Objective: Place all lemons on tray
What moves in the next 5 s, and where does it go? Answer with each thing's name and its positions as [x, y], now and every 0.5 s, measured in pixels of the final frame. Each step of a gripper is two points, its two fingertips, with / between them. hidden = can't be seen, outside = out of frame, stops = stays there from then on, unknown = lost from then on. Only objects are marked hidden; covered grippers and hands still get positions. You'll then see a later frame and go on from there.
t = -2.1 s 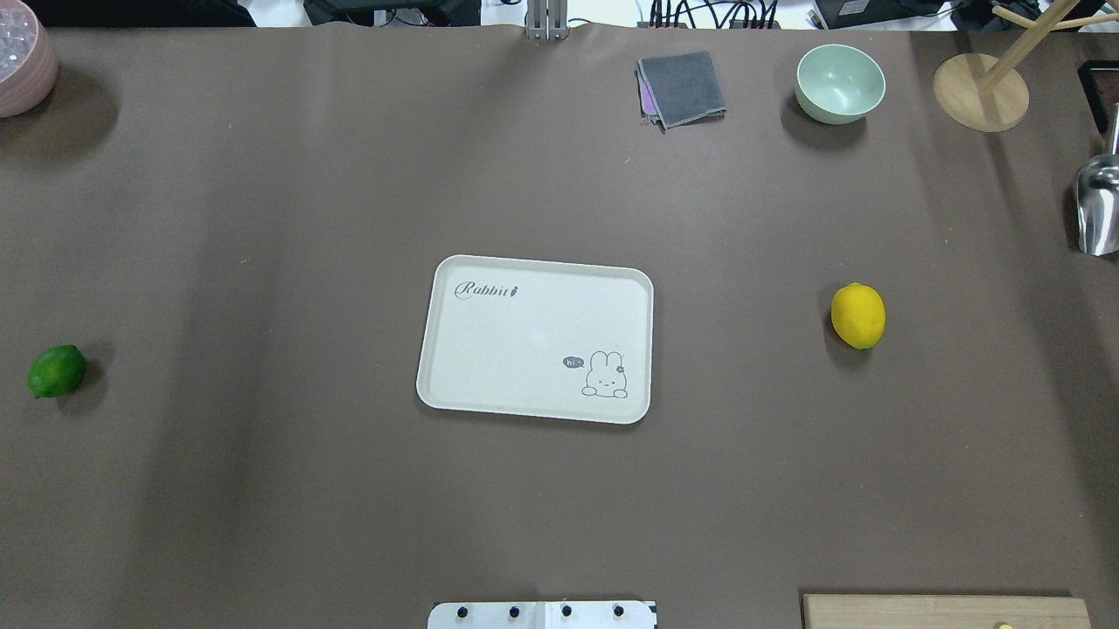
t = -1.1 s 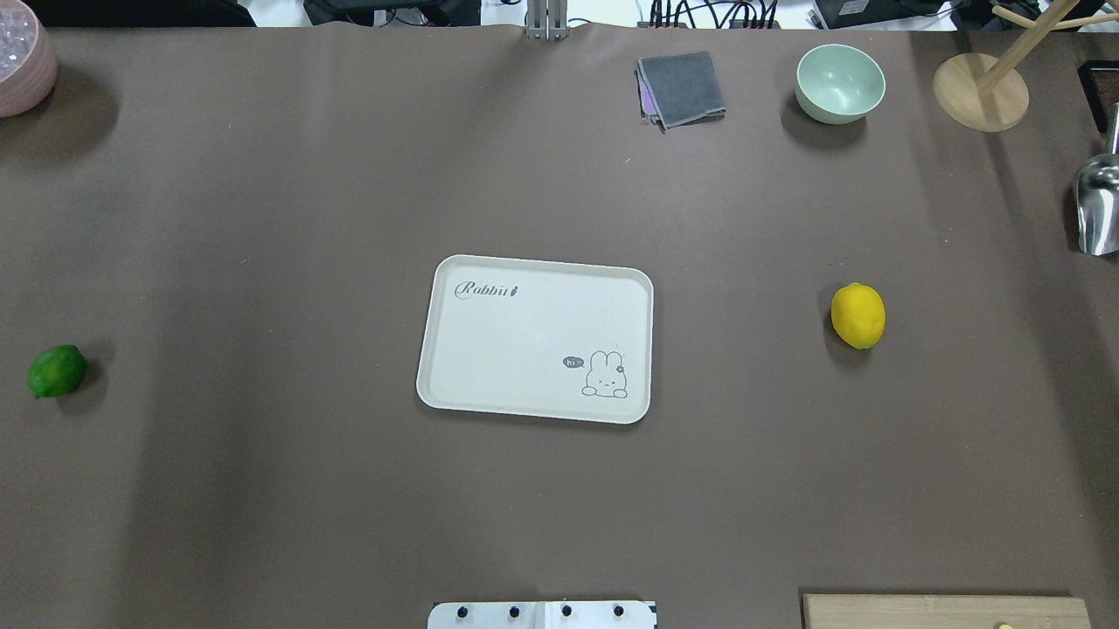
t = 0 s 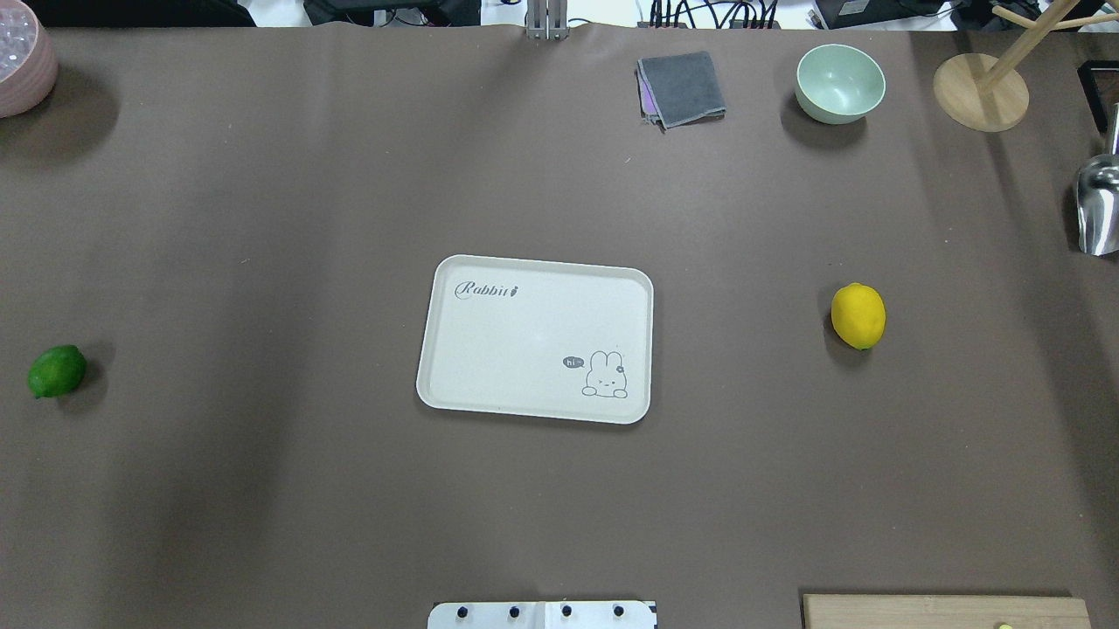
green lime: [58, 370] [58, 370] [58, 370] [58, 370] [58, 370] [56, 380] [81, 337] [143, 236] [226, 202] [308, 185] [367, 210]
yellow lemon: [857, 316] [857, 316] [857, 316] [857, 316] [857, 316] [857, 316] [858, 315] [863, 308] [810, 290] [748, 276] [683, 297]
robot's left gripper: outside outside/[4, 327] outside/[49, 344] [16, 363]/[80, 365] [44, 378]/[84, 378] [49, 387]/[85, 385] [70, 351]/[107, 348] [137, 244]/[178, 241] [192, 199]/[235, 194] [302, 194]/[343, 190] [396, 232]/[437, 227]
robot's right gripper: outside outside [1009, 238]/[1076, 248] [882, 279]/[947, 286] [851, 318]/[915, 319] [838, 331]/[902, 330] [831, 331]/[894, 329] [835, 323]/[882, 322] [833, 284]/[877, 287] [706, 282]/[750, 289] [585, 314]/[629, 319]

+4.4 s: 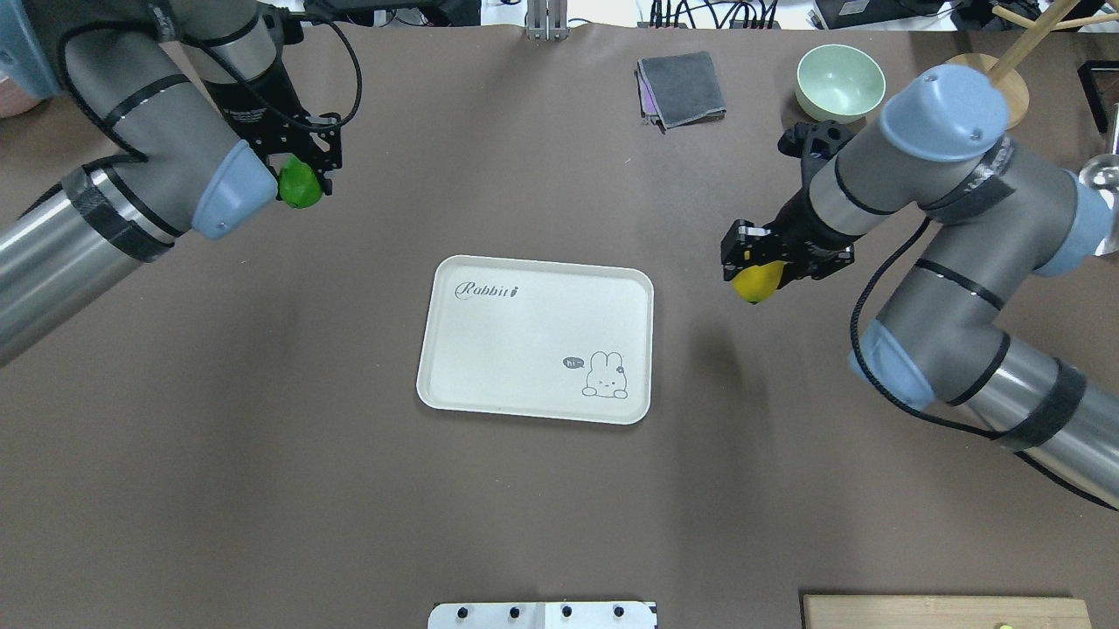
green lime: [299, 182] [358, 207] [417, 232] [458, 261] [472, 291] [475, 303] stops
yellow lemon: [757, 273] [693, 294] [628, 315] [592, 325] stops
robot's left gripper: [287, 193]/[329, 189] [385, 226]/[427, 222] [431, 251]/[472, 246] [440, 270]/[480, 266] [456, 296]/[494, 291] [445, 296]/[508, 285] [332, 243]/[398, 232] [105, 200]/[176, 198] outside outside outside
robot's right gripper: [728, 277]/[773, 284] [593, 310]/[638, 316] [573, 327]/[621, 332] [598, 295]/[661, 305] [756, 248]/[821, 262] [916, 225]/[983, 234] [1085, 210]/outside outside outside outside outside

